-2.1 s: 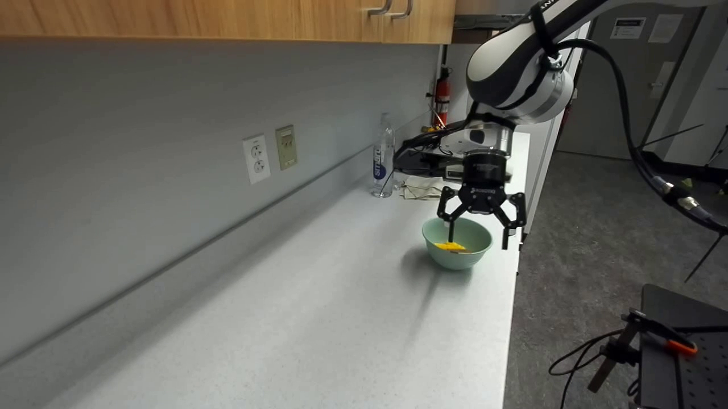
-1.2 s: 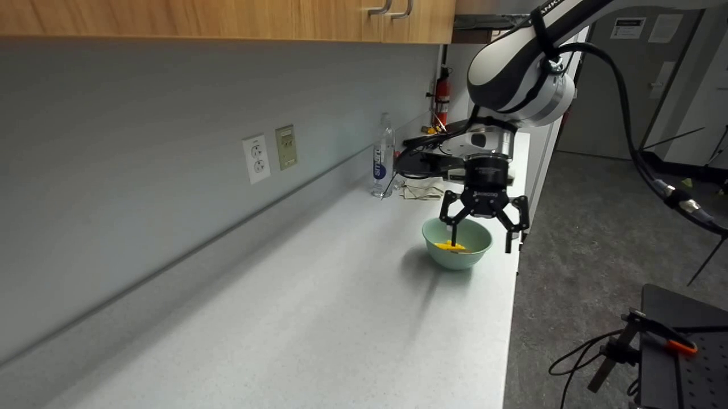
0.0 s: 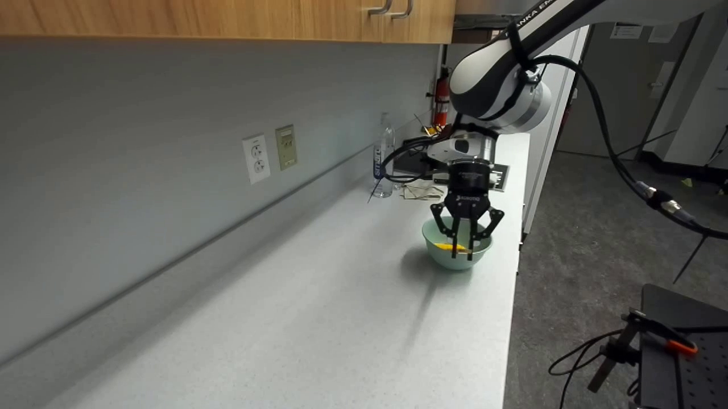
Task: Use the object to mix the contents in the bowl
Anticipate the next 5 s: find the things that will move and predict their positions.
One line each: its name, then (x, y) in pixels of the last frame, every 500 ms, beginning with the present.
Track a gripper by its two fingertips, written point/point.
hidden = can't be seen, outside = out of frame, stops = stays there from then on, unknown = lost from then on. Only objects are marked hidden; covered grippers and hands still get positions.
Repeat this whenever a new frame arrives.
wooden spoon: (458, 253) (457, 254) (454, 249) (455, 242) (461, 243) (461, 241) (462, 237) (456, 238) (452, 240) (448, 239) (445, 238)
gripper: (455, 259)/(470, 261) (456, 261)/(465, 262) (451, 254)/(460, 255) (455, 243)/(463, 244) (462, 246)/(471, 248) (462, 244)/(471, 246) (465, 236)/(473, 238) (452, 244)/(460, 246) (451, 242)/(459, 245) (444, 239)/(452, 242) (441, 244)/(450, 248)

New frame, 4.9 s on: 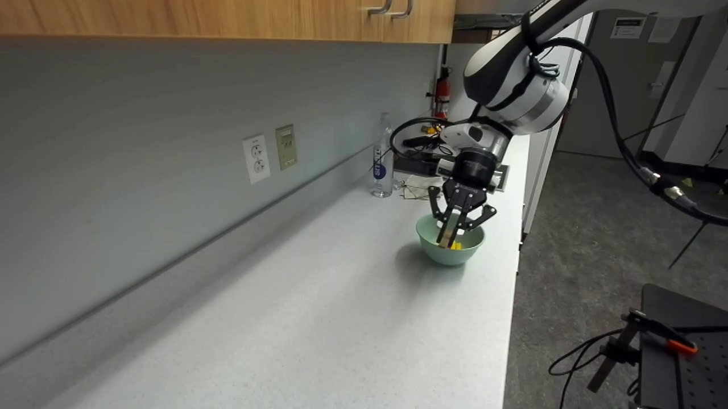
wooden spoon: (446, 239) (443, 238) (443, 238) (448, 239) (454, 236) (459, 236) (462, 239) (459, 242) (463, 248) (454, 241) (451, 242)
gripper: (441, 245)/(449, 248) (439, 239)/(447, 243) (437, 242)/(444, 245) (447, 245)/(456, 248) (458, 233)/(467, 236) (463, 233)/(471, 236) (461, 238)/(469, 241) (454, 246)/(462, 249) (463, 251)/(472, 254) (451, 246)/(459, 248) (444, 249)/(453, 251)

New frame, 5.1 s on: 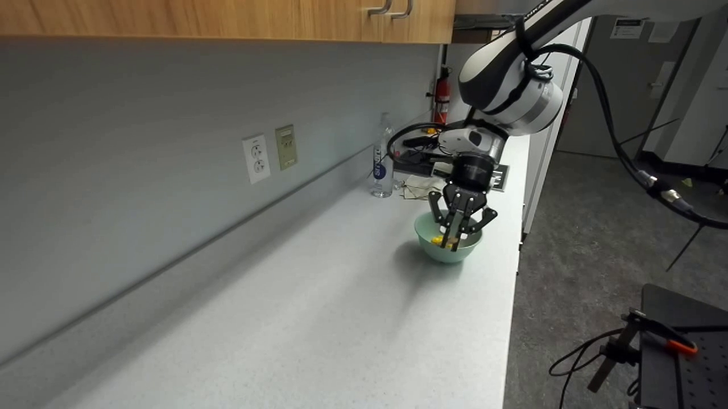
gripper: (445, 250)/(453, 252) (454, 248)/(463, 250) (448, 243)/(456, 246) (443, 248)/(451, 251) (445, 243)/(454, 246) (436, 244)/(444, 247) (441, 248)/(450, 251) (442, 242)/(451, 246) (443, 242)/(453, 245) (432, 234)/(467, 247) (427, 226)/(474, 241)

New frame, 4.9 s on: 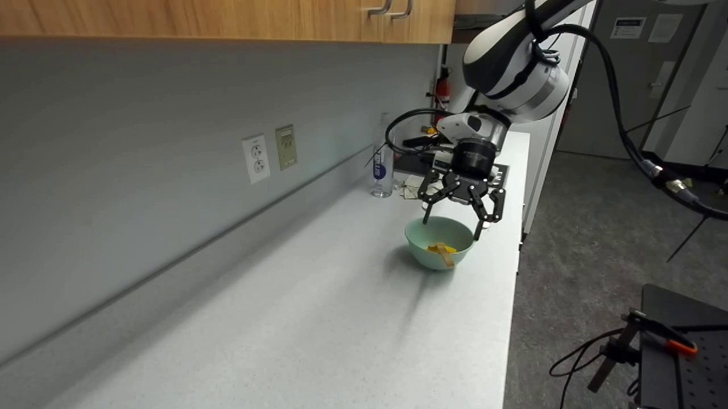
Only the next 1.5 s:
gripper: (428, 226)/(474, 242) (435, 222)/(483, 235) (446, 208)/(492, 222) (447, 193)/(491, 209)

